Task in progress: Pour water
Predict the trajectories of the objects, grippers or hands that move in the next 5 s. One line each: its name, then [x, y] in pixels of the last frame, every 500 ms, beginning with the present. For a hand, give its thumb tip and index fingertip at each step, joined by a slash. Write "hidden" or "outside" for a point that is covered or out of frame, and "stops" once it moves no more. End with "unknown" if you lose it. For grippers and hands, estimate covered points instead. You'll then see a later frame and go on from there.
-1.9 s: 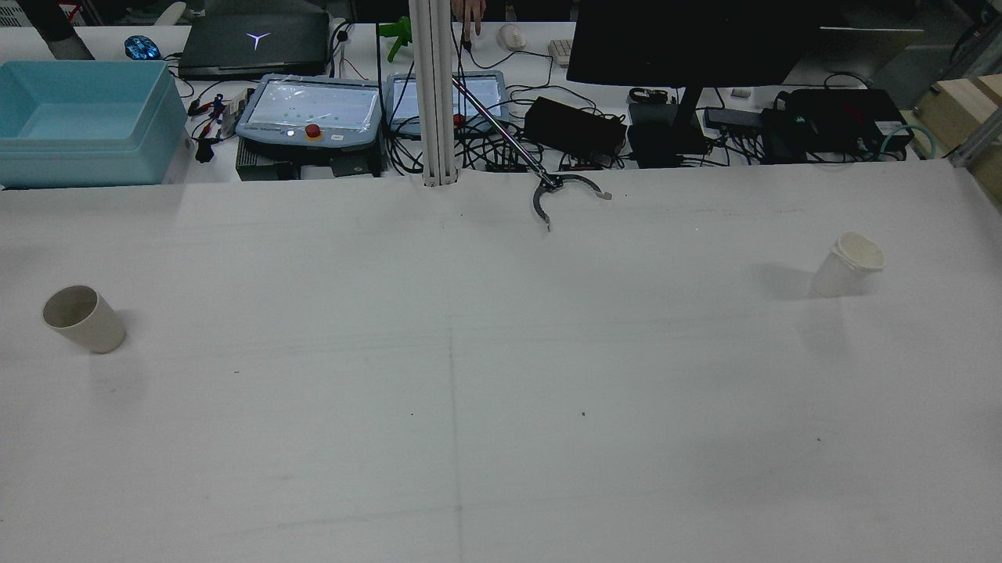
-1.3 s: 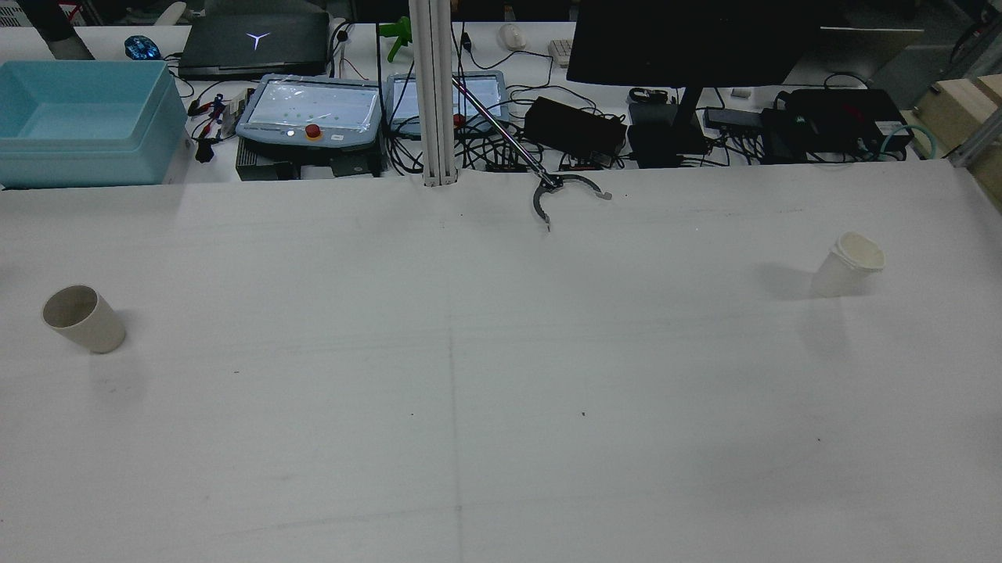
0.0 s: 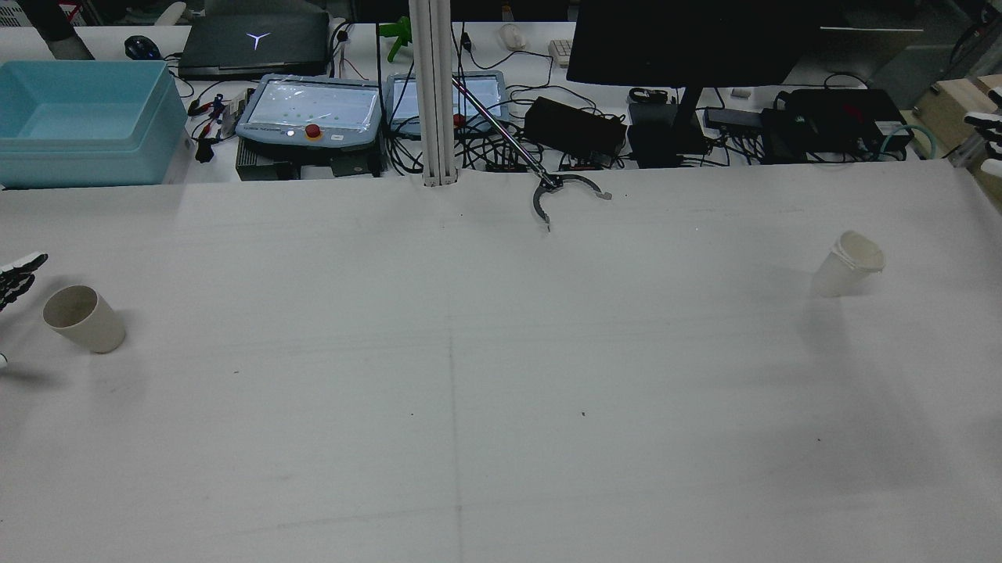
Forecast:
beige cup: [85, 319] [84, 319] [83, 317] [86, 317] [80, 317] [90, 302] [105, 281] [106, 280] [106, 280] [112, 280] [122, 280]
white paper cup: [847, 264] [847, 264] [847, 264] [847, 264] [847, 264] [847, 264] [847, 264] [847, 264] [847, 264] [849, 255] [852, 237]
left robot hand: [5, 363]/[45, 255] [35, 371]/[73, 260] [71, 369]/[107, 261] [101, 368]/[129, 257] [108, 366]/[130, 264] [126, 335]/[142, 255] [143, 310]/[135, 253] [145, 308]/[137, 252] [146, 307]/[137, 252] [150, 307]/[141, 252] [159, 308]/[151, 253]
right robot hand: [983, 166]/[968, 113] [983, 166]/[969, 111] [987, 166]/[973, 112] [988, 167]/[977, 111] [994, 164]/[983, 108] outside [978, 250]/[970, 183] [934, 278]/[923, 206] [892, 283]/[881, 216] [868, 273]/[857, 213] [857, 257]/[846, 200]

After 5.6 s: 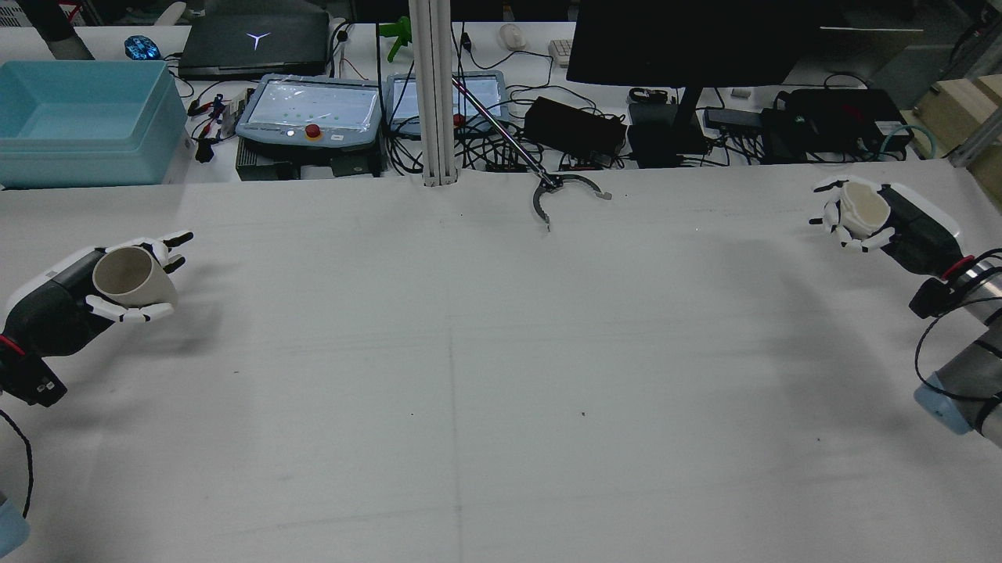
beige cup: [135, 280] [302, 294] [414, 295] [444, 280] [458, 268] [421, 270] [308, 280] [186, 295] [147, 307] [114, 319] [92, 327]
white paper cup: [856, 214] [863, 77] hidden hidden [520, 171] [590, 133] [815, 50] [938, 108] [953, 154] [962, 198] [968, 227]
left robot hand: [171, 310]/[164, 253] [331, 327]/[332, 276] [439, 333]/[440, 278] [469, 316]/[470, 263] [484, 304]/[485, 252] [449, 305]/[449, 253] [339, 315]/[340, 260] [220, 326]/[217, 271] [172, 342]/[180, 283] [128, 357]/[148, 294] [100, 368]/[127, 302]
right robot hand: [842, 236]/[831, 185] [834, 103]/[831, 66] outside outside [526, 213]/[484, 148] [598, 182]/[554, 105] [784, 96]/[775, 40] [908, 140]/[904, 93] [926, 182]/[923, 126] [938, 222]/[936, 157] [946, 249]/[944, 177]

